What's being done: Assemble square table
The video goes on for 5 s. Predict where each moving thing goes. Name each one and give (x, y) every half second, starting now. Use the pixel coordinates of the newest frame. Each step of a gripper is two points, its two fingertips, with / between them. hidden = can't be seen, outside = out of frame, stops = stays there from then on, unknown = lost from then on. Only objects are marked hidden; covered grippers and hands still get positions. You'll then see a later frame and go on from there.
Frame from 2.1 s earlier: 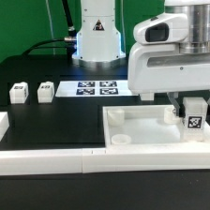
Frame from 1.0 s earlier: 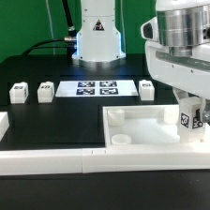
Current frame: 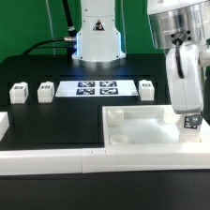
gripper: (197, 114)/(197, 121) (198, 109)/(198, 125) (197, 86)/(201, 97) (197, 86)/(202, 98) (191, 71)/(208, 77) (187, 73)/outside (158, 80)/(193, 78) (154, 83)/(192, 78) (152, 88)/(185, 82) (149, 88)/(181, 83) (143, 87)/(172, 83)

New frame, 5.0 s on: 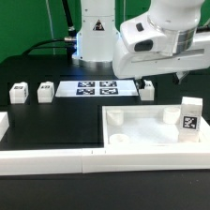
white table leg with tags: (146, 90) (146, 90) (146, 90) (146, 90) (146, 90) (144, 87) (144, 74) (139, 65) (133, 56) (126, 52) (119, 70)
gripper: (143, 87)/(172, 83) (134, 88)/(161, 86) (130, 90)/(157, 89) (131, 90)/(158, 90) (135, 91)/(153, 90) (138, 91)/(150, 90) (138, 79)/(151, 78) (136, 67)/(149, 65) (121, 49)/(137, 47) (118, 43)/(135, 42) (110, 64)/(130, 63)

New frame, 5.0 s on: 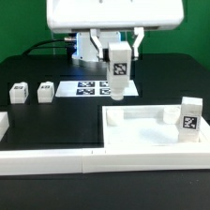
white table leg with tags: (119, 70) (123, 85) (118, 99) (122, 112) (122, 118) (119, 121) stops
gripper: (110, 64)/(130, 63) (113, 73)/(132, 72) (104, 89)/(123, 89) (111, 101)/(130, 101) (111, 110)/(130, 110) (110, 111)/(129, 111) (98, 111)/(140, 111) (97, 111)/(140, 110) (91, 110)/(136, 107) (95, 123)/(139, 118) (108, 121)/(127, 121)

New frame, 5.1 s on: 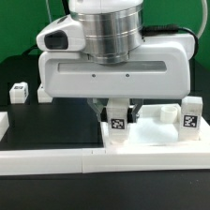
white table leg with tags: (118, 122) (119, 120) (122, 120) (122, 119) (120, 119) (120, 119) (120, 119) (120, 119) (121, 119) stops
gripper: (108, 121)/(127, 121) (107, 116)/(122, 121) (115, 113)/(121, 120) (120, 112)/(122, 120) (110, 108)/(136, 123) (105, 106)/(145, 113) (111, 108)/(130, 111) (114, 108)/(129, 113) (121, 109)/(125, 114) (122, 107)/(126, 116) (108, 107)/(136, 114)

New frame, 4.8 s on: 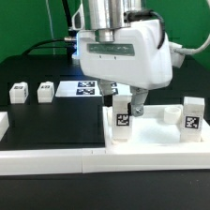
gripper: (110, 106)/(134, 114) (104, 110)/(143, 114) (107, 111)/(142, 112) (114, 111)/(131, 113) (118, 111)/(123, 116) (112, 111)/(134, 120) (103, 113)/(141, 118) (98, 115)/(140, 114) (109, 115)/(129, 115) (112, 114)/(126, 118) (120, 113)/(121, 118)

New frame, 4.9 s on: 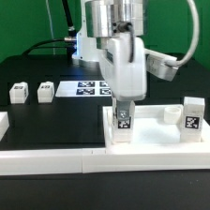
white table leg with tags: (123, 121) (121, 122) (121, 122) (121, 122) (120, 122) (118, 122) (121, 120) (121, 122) stops
gripper: (119, 113)/(122, 118) (121, 112)/(120, 120) (112, 112)/(135, 121) (101, 114)/(140, 118) (105, 115)/(134, 117) (111, 115)/(125, 118) (121, 111)/(121, 117) (125, 112)/(123, 120) (114, 109)/(137, 120) (103, 114)/(141, 118) (111, 115)/(129, 117)

